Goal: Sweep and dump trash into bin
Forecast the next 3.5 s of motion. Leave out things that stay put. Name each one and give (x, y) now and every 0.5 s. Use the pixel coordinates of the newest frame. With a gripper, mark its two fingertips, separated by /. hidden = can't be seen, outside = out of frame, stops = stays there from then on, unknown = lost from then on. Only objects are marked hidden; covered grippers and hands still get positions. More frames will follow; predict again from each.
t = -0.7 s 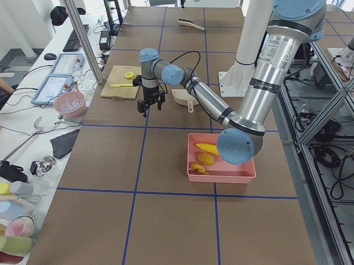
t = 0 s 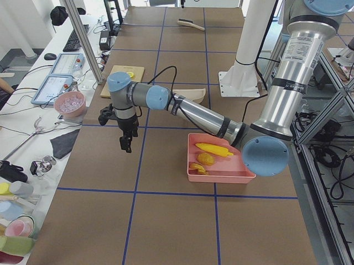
robot's left gripper: (130, 152)/(136, 138) (139, 183)/(140, 164) (156, 198)/(157, 178) stops

